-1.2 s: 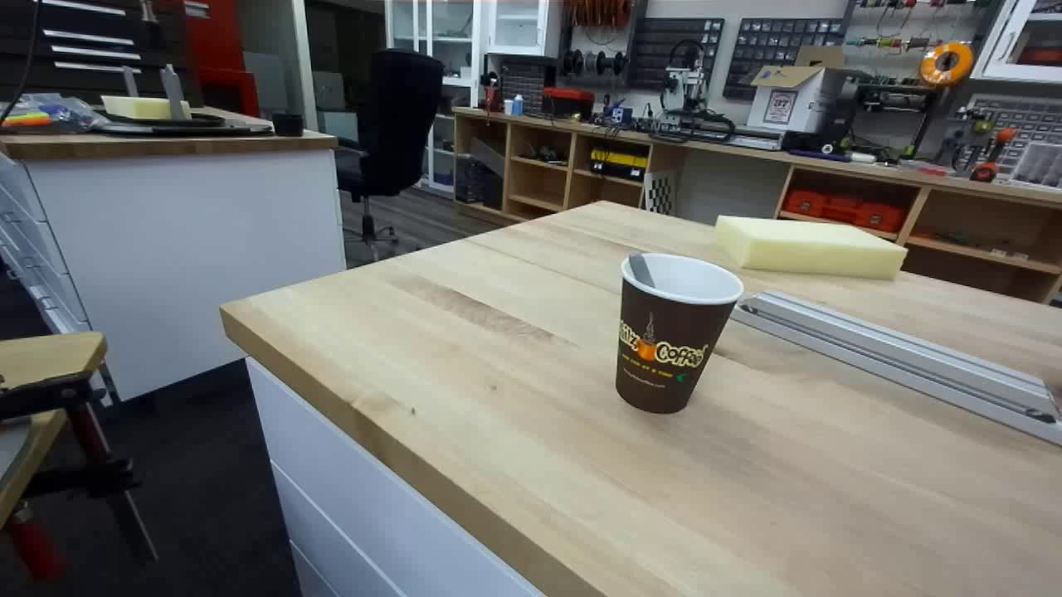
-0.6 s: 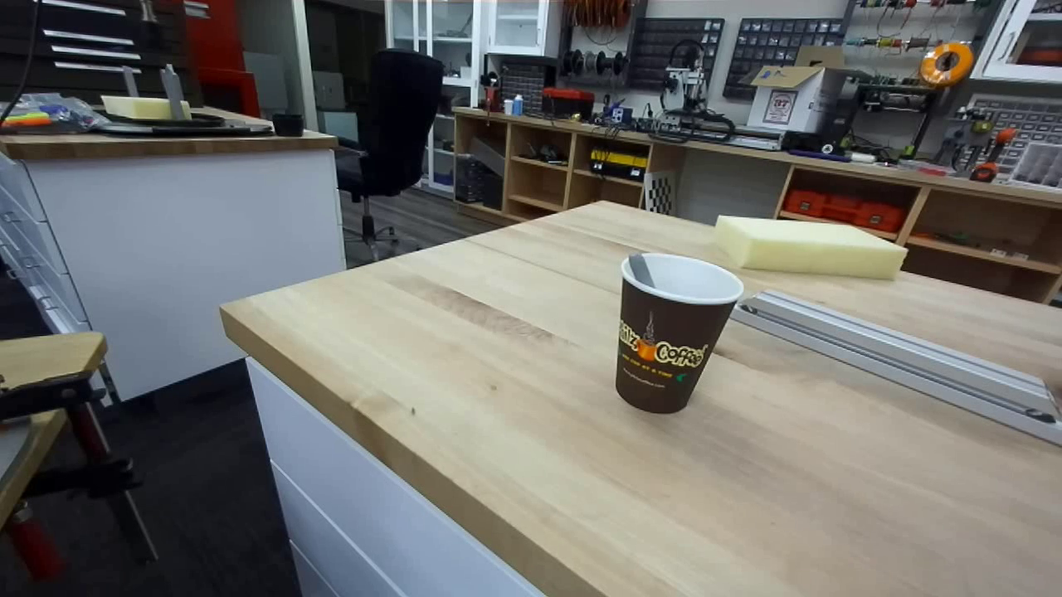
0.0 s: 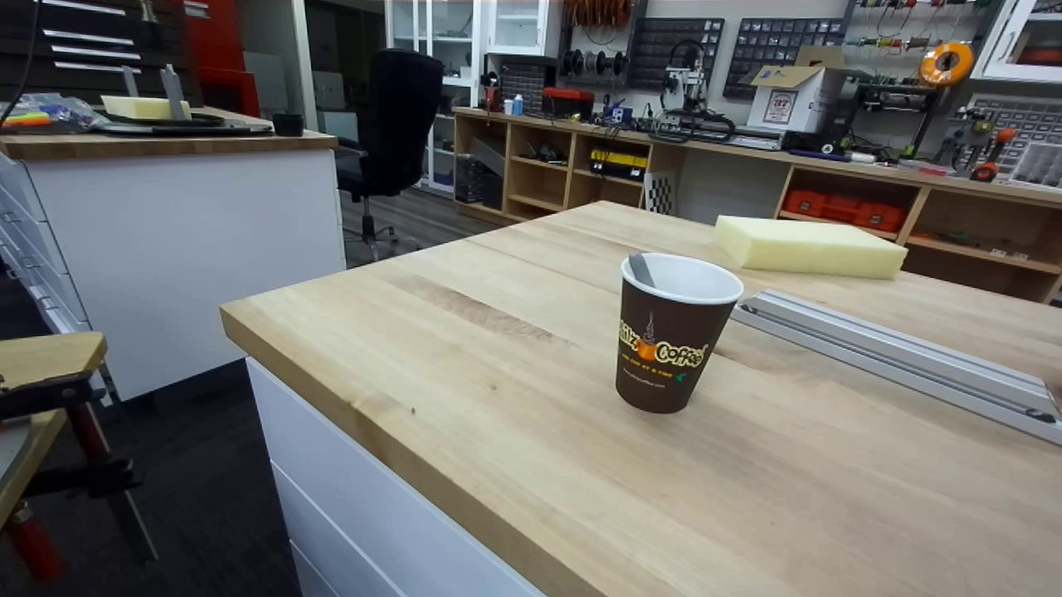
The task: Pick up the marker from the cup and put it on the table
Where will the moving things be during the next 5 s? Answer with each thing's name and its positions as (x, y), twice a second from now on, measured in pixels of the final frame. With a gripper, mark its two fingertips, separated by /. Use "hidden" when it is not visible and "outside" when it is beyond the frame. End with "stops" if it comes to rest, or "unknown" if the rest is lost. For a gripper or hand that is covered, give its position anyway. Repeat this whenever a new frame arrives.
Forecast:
gripper: outside outside outside/(325, 0) (452, 64)/(434, 62) (549, 128)/(512, 122) (642, 152)/(592, 131) (625, 189)/(590, 141) (611, 228)/(581, 174) (628, 256)/(595, 199) (661, 274)/(620, 216) (654, 313)/(622, 260)

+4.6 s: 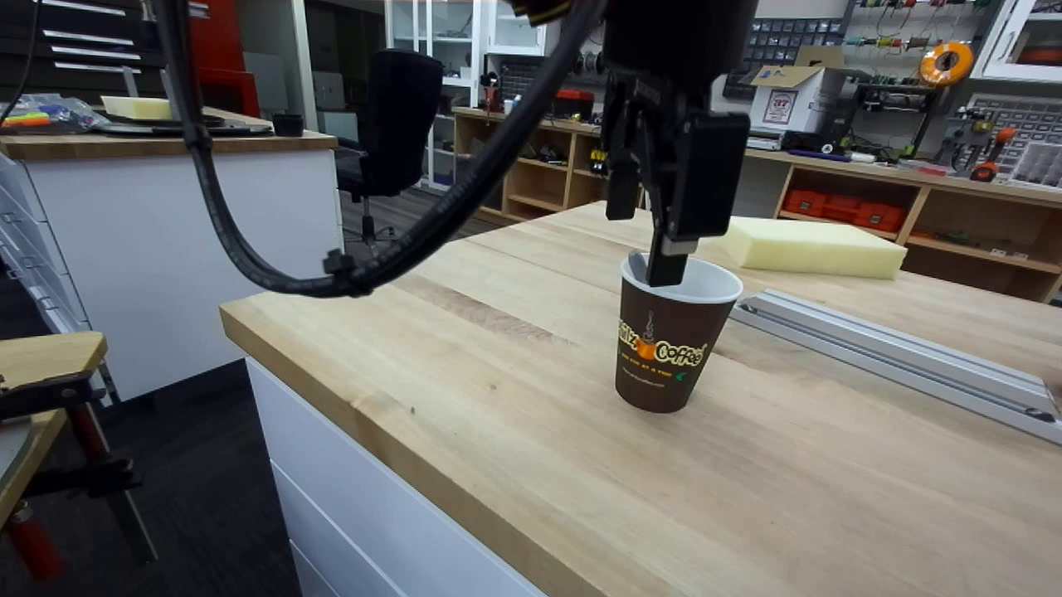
gray marker with black cap: (655, 318) (663, 318) (672, 319) (680, 321) (688, 323) (704, 310) (725, 281) (746, 252) (702, 188) (624, 106) (543, 84)
brown paper coffee cup: (672, 332) (679, 332) (689, 332) (695, 332) (702, 333) (711, 334) (720, 335) (729, 336) stops
gripper: (662, 283)/(620, 224) (653, 311)/(624, 263) (658, 308)/(630, 266) (673, 304)/(642, 265) (687, 289)/(666, 267) (687, 281)/(679, 273) (699, 273)/(690, 266) (731, 219)/(720, 213) (757, 115)/(743, 114) (620, 17)/(611, 16) (533, 17)/(526, 15)

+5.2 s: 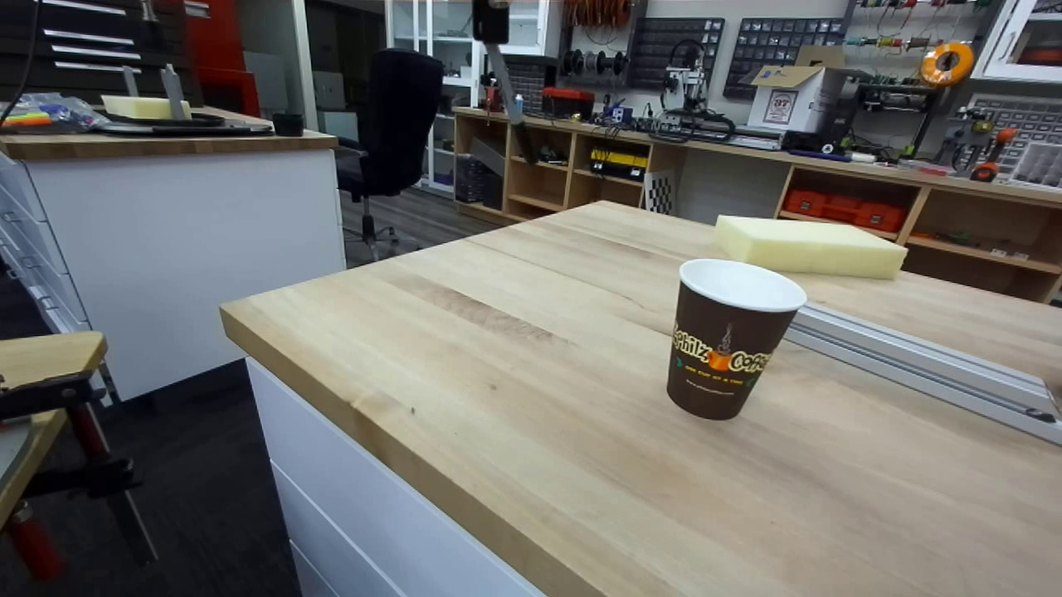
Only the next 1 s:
gray marker with black cap: (509, 96) (456, 129) (368, 302)
gripper: (498, 41)/(492, 39) (448, 70)/(441, 67) (447, 79)/(420, 66)

